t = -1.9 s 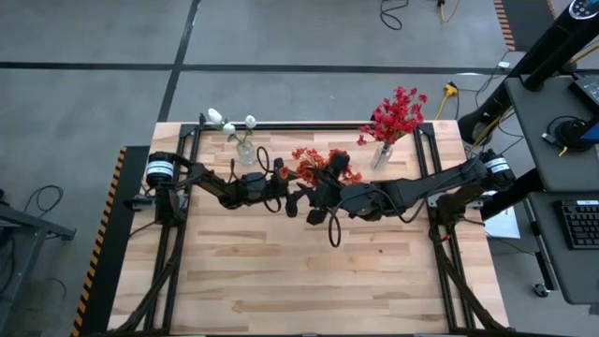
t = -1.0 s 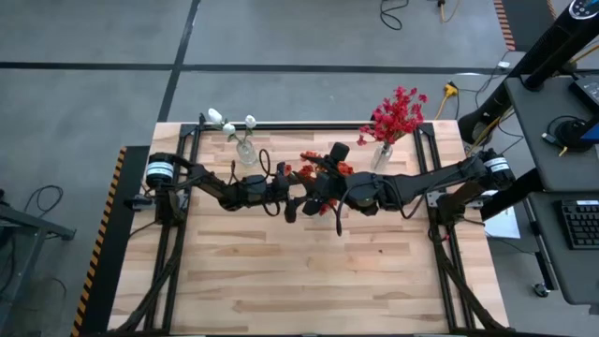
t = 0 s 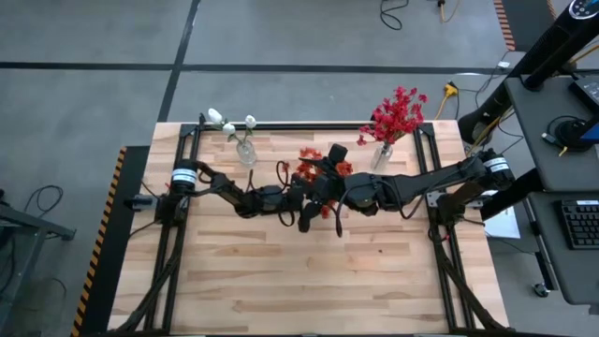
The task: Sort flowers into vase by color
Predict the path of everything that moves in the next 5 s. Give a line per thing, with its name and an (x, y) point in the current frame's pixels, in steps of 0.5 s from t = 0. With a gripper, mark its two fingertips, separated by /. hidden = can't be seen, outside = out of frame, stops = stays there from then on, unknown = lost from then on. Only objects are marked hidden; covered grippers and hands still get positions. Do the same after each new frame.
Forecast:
robot's left gripper: (324, 190)/(328, 206) (325, 194)/(326, 201) (325, 195)/(326, 201) (323, 192)/(326, 201) (322, 192)/(325, 205) (322, 193)/(325, 205) (320, 191)/(324, 208) (314, 192)/(319, 209) (313, 192)/(317, 209) (296, 190)/(300, 208) (304, 190)/(312, 210)
robot's right gripper: (294, 173)/(300, 159) (294, 173)/(300, 159) (293, 171)/(299, 156) (294, 172)/(301, 158) (298, 163)/(308, 151) (300, 163)/(310, 152) (297, 167)/(312, 149) (295, 162)/(313, 142) (292, 163)/(308, 141) stops

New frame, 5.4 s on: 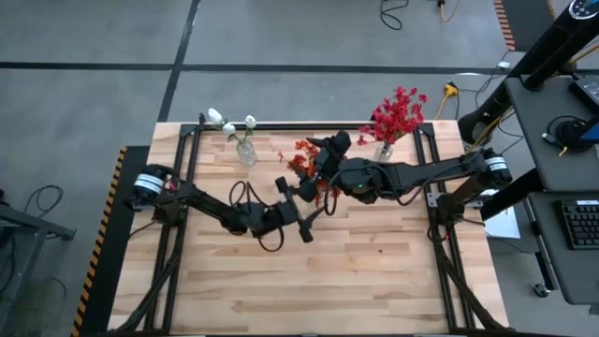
robot's left gripper: (320, 187)/(328, 204) (322, 185)/(325, 191) (323, 189)/(323, 189) (323, 189)/(323, 189) (322, 187)/(324, 191) (316, 190)/(322, 201) (308, 203)/(314, 215) (266, 270)/(265, 284) (266, 273)/(263, 282) (253, 252)/(253, 252) (241, 225)/(241, 225)
robot's right gripper: (291, 162)/(307, 140) (288, 165)/(304, 142) (287, 161)/(303, 139) (286, 153)/(303, 132) (287, 154)/(303, 132) (288, 154)/(304, 132) (298, 165)/(313, 136) (346, 252)/(351, 215) (344, 268)/(344, 235) (327, 236)/(328, 208) (346, 224)/(348, 196)

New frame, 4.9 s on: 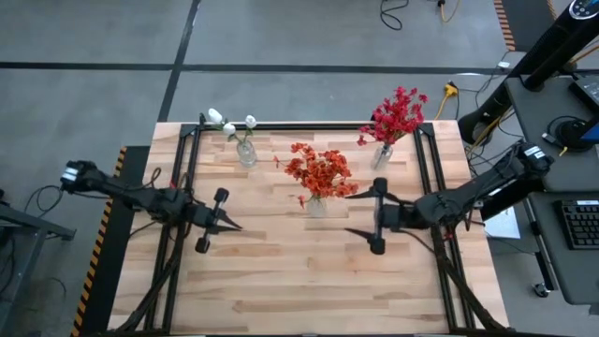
robot's left gripper: (241, 230)/(241, 230) (242, 211)/(242, 211) (243, 187)/(243, 187) stops
robot's right gripper: (342, 227)/(344, 199) (353, 213)/(355, 186) (390, 204)/(391, 178) (382, 193)/(390, 170) (376, 196)/(383, 175) stops

